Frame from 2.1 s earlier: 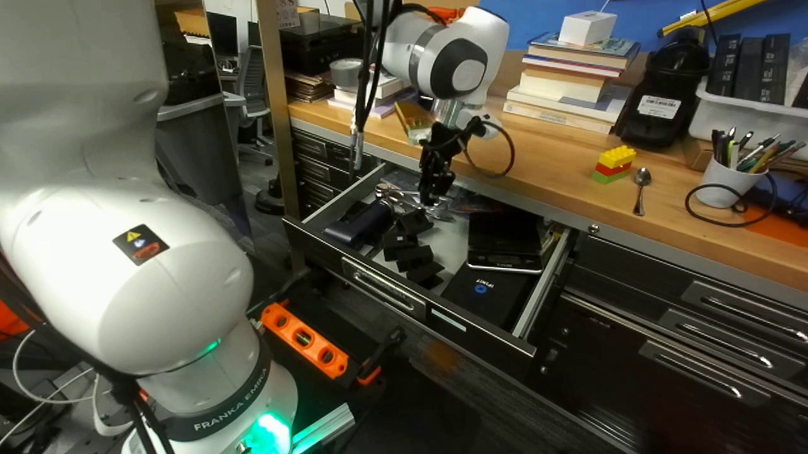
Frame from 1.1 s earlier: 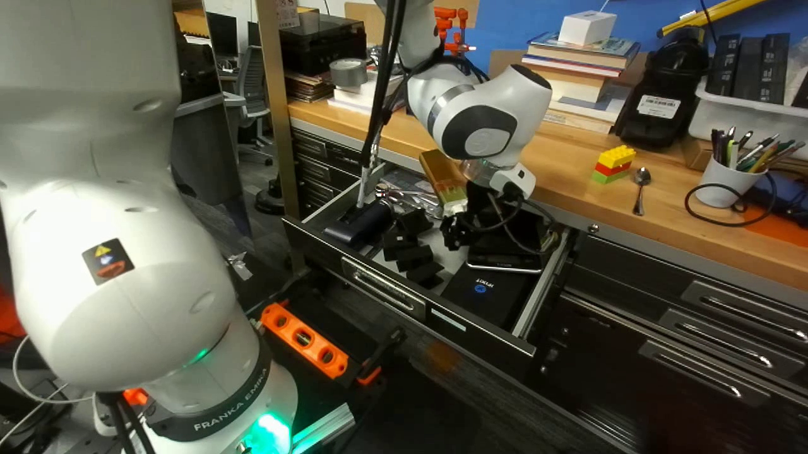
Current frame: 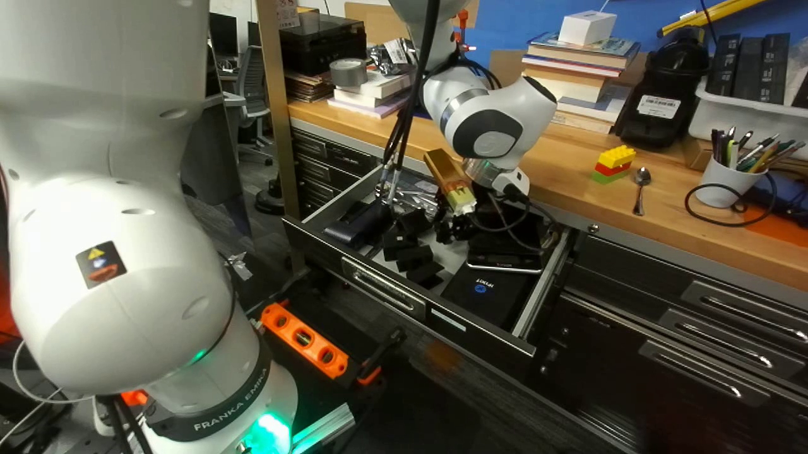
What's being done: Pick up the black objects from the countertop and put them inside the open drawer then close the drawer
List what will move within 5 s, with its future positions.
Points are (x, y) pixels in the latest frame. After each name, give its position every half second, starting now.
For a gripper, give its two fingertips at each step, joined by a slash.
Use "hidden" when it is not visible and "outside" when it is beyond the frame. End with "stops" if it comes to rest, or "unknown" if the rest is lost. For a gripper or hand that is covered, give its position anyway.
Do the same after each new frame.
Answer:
black metal drawer: (433, 256) (433, 256) (433, 256) (433, 256) (433, 256) (430, 262) (423, 271) stops
small black plastic piece: (443, 235) (438, 239) (438, 240) (438, 240) (438, 240) (434, 244) (427, 253) stops
gripper: (446, 243)/(435, 225) (450, 252)/(434, 224) (422, 254)/(418, 231) (370, 268)/(382, 245) (391, 254)/(407, 226) (378, 271)/(397, 248) (385, 257)/(398, 237) (351, 253)/(371, 238) (341, 257)/(367, 240) (345, 264)/(372, 246) (336, 268)/(363, 252)

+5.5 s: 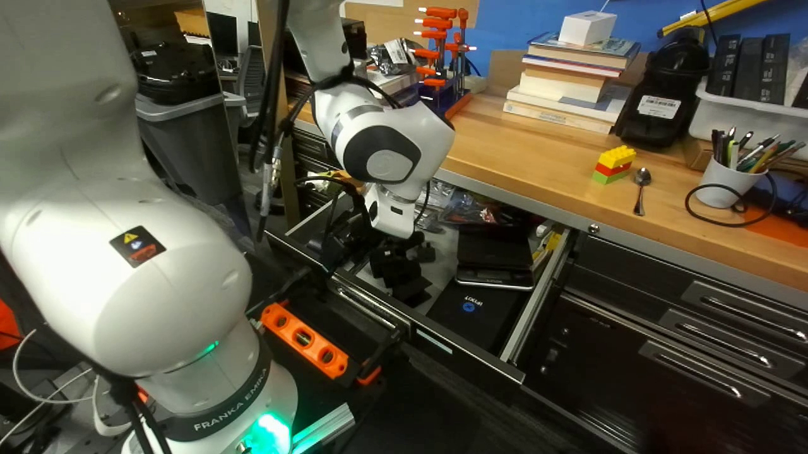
black metal drawer: (423, 271) (432, 260) (442, 249) (455, 237) (468, 226) (472, 222) (472, 222) (469, 224) (466, 227) stops
small black plastic piece: (427, 253) (438, 242) (449, 231) hidden hidden hidden hidden hidden hidden hidden hidden
gripper: (326, 278)/(353, 264) (350, 284)/(377, 264) (388, 281)/(409, 254) (419, 273)/(430, 241) (447, 249)/(447, 217) (455, 242)/(448, 211) (457, 243)/(447, 213) (440, 251)/(434, 223) (428, 251)/(429, 229) (386, 258)/(399, 240) (371, 280)/(386, 258)

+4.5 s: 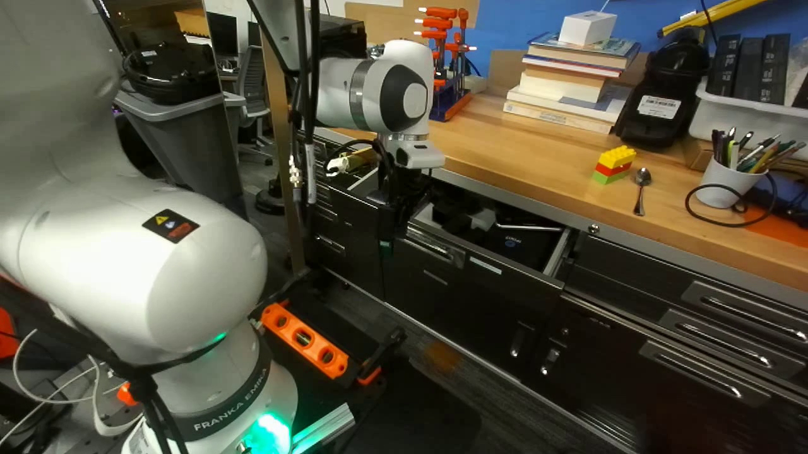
black metal drawer: (463, 230) (463, 230) (468, 226) (475, 219) (481, 213) stops
gripper: (389, 256)/(401, 238) (369, 279)/(385, 257) (398, 288)/(404, 261) (430, 280)/(427, 253) (454, 262)/(446, 237) (458, 261)/(448, 236) (457, 240)/(439, 218) (427, 191)/(399, 173) (393, 153)/(359, 134) (366, 118)/(329, 99) (322, 121)/(282, 102)

